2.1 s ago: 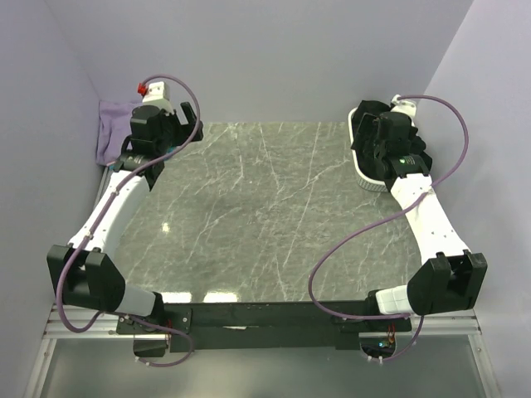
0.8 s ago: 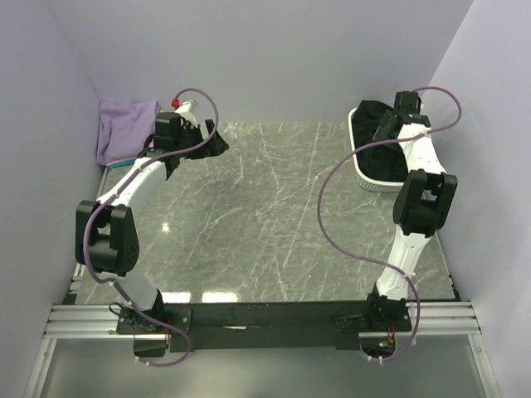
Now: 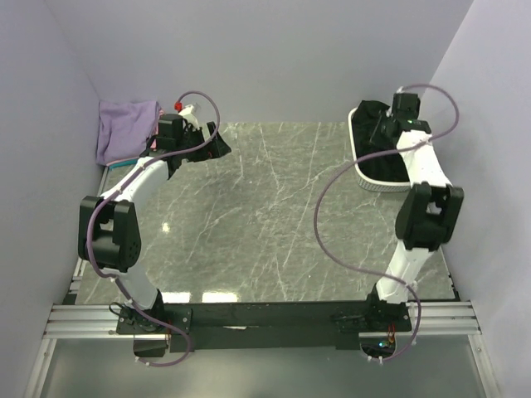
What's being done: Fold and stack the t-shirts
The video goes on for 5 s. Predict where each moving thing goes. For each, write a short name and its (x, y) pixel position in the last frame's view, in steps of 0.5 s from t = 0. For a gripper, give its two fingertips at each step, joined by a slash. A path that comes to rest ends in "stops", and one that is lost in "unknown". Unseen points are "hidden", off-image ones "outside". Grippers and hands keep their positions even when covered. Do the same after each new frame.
black t-shirt: (382, 141) (360, 131) (274, 210) (285, 231) (286, 233) (286, 233) (287, 233) (288, 232) (270, 211) (256, 184) (273, 188)
robot's left gripper: (209, 153)/(230, 149) (208, 150)/(230, 146) (199, 147)/(221, 142) (197, 158)/(220, 153) (171, 167)/(196, 155) (152, 169)/(176, 154) (153, 170)/(177, 154) (153, 170)/(177, 155) (154, 172)/(177, 156) (163, 169)/(186, 155) (188, 178)/(208, 167)
robot's right gripper: (373, 143)/(373, 143) (361, 70)/(361, 70) (312, 116)/(312, 116) (304, 176)/(319, 177) (254, 208)/(271, 198) (245, 224)/(260, 212) (231, 235)/(245, 221) (241, 226)/(243, 225) (236, 179)/(236, 179) (277, 84)/(277, 84) (309, 123)/(333, 119)

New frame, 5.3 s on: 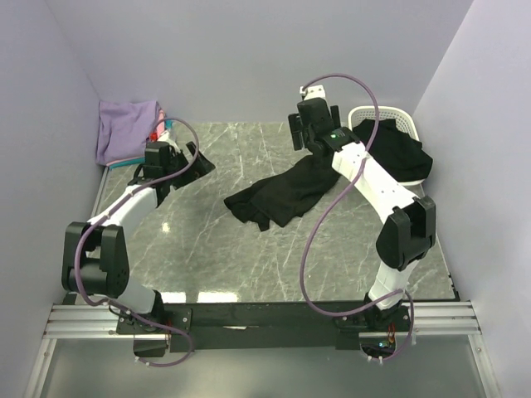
black t-shirt: (285, 191) (285, 191) (285, 191) (285, 191) (285, 179) (281, 177) (298, 169) (315, 162) (322, 158) (321, 157) (317, 159)
robot's left gripper: (194, 177)/(214, 166) (210, 180)/(230, 171) (224, 188)/(244, 181) (229, 193)/(250, 187) (226, 189)/(248, 185) (241, 187)/(263, 186) (256, 190)/(278, 192) (277, 189)/(298, 195) (285, 216)/(305, 230) (289, 212)/(311, 223) (310, 209)/(310, 209)
robot's right gripper: (303, 139)/(330, 134) (291, 162)/(313, 159) (290, 164)/(311, 163) (301, 171)/(301, 171) (311, 133)/(311, 133) (329, 118)/(329, 118) (347, 66)/(347, 66) (342, 57)/(342, 57) (333, 68)/(333, 68) (330, 75)/(330, 75) (331, 75)/(331, 75)

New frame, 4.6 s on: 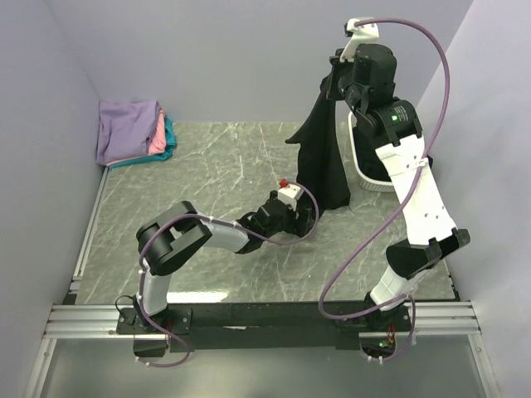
black t-shirt: (320, 157) (315, 160) (298, 166) (270, 171) (282, 194) (335, 232) (336, 223) (338, 222) (333, 218) (312, 203) (260, 195)
robot's left gripper: (292, 210)/(314, 222) (305, 209)/(305, 209) (219, 145)/(219, 145) (169, 130)/(169, 130) (92, 122)/(99, 121) (218, 174)/(234, 179) (281, 236)/(291, 248) (318, 261)/(328, 276) (330, 251)/(331, 252) (275, 180)/(275, 180) (217, 165)/(217, 165)
robot's right gripper: (330, 75)/(330, 75) (334, 76)/(334, 76) (363, 94)/(363, 94) (384, 119)/(384, 119) (397, 139)/(397, 139) (336, 154)/(336, 154) (349, 134)/(349, 134) (349, 130)/(349, 130) (351, 129)/(351, 129) (361, 131)/(361, 131) (350, 151)/(350, 151)

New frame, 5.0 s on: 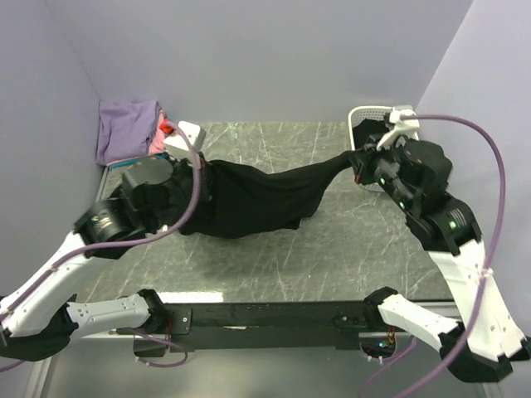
black t-shirt: (259, 195) (268, 213) (272, 210) (266, 195) (265, 192) (265, 192) (265, 192) (265, 192) (265, 192) (264, 190) (261, 189)
robot's left gripper: (217, 165)/(217, 165) (198, 148)/(198, 148) (235, 180)/(235, 180) (212, 134)/(229, 136) (198, 155)/(223, 155) (203, 172)/(224, 171) (203, 170)/(222, 169) (205, 169)/(220, 168) (213, 171)/(214, 171) (203, 148)/(203, 148) (164, 122)/(188, 122)
robot's right gripper: (350, 151)/(350, 151) (353, 139)/(353, 139) (311, 149)/(311, 149) (327, 131)/(338, 132) (318, 137)/(339, 140) (315, 144)/(335, 146) (314, 149)/(331, 151) (312, 153)/(330, 155) (312, 154)/(329, 156) (312, 156)/(327, 157) (313, 161)/(329, 163)

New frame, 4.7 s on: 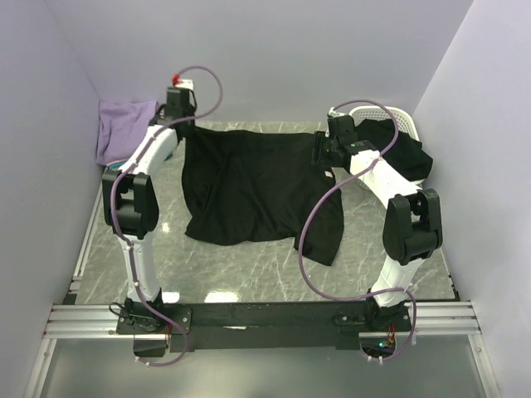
black t-shirt: (263, 189) (260, 189) (257, 189) (256, 189) (256, 189) (256, 189) (256, 189) (256, 189) (256, 189) (253, 187) (262, 185)
robot's left gripper: (187, 128)/(187, 128) (166, 135)/(191, 137) (187, 171)/(214, 167) (181, 193)/(206, 185) (191, 191)/(191, 191) (160, 195)/(186, 186) (171, 233)/(196, 220) (176, 232)/(193, 221) (181, 227)/(187, 223) (185, 226)/(185, 226) (165, 170)/(165, 170)
robot's right gripper: (312, 161)/(328, 162) (313, 166)/(330, 168) (320, 204)/(337, 207) (307, 218)/(323, 219) (314, 227)/(317, 227) (317, 239)/(330, 242) (325, 247)/(337, 253) (325, 253)/(334, 258) (316, 252)/(325, 257) (318, 246)/(318, 246) (347, 191)/(347, 191)

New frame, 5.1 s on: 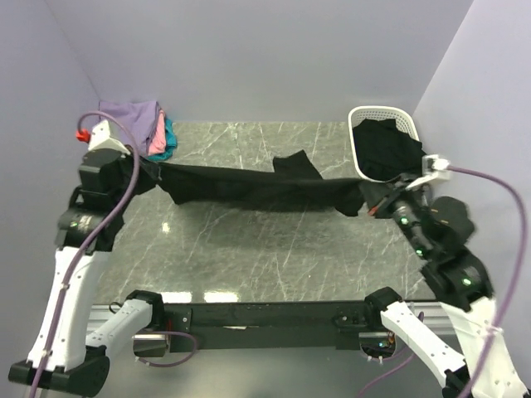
black t-shirt: (265, 184) (253, 207) (261, 234) (261, 249) (261, 223) (263, 197) stops
robot's left gripper: (158, 164)/(158, 164) (104, 137)/(104, 137) (129, 137)/(130, 137) (200, 169)/(200, 169) (212, 159)/(212, 159) (177, 142)/(183, 136) (181, 137)/(195, 124) (184, 142)/(200, 131) (194, 144)/(194, 144) (189, 135)/(189, 135) (181, 123)/(181, 123)
robot's right gripper: (360, 179)/(360, 179) (414, 169)/(414, 169) (420, 155)/(420, 155) (323, 145)/(323, 145) (320, 130)/(320, 130) (327, 122)/(327, 122) (320, 124)/(320, 124) (319, 127)/(319, 127) (319, 130)/(319, 130) (325, 126)/(325, 126) (317, 131)/(317, 131)

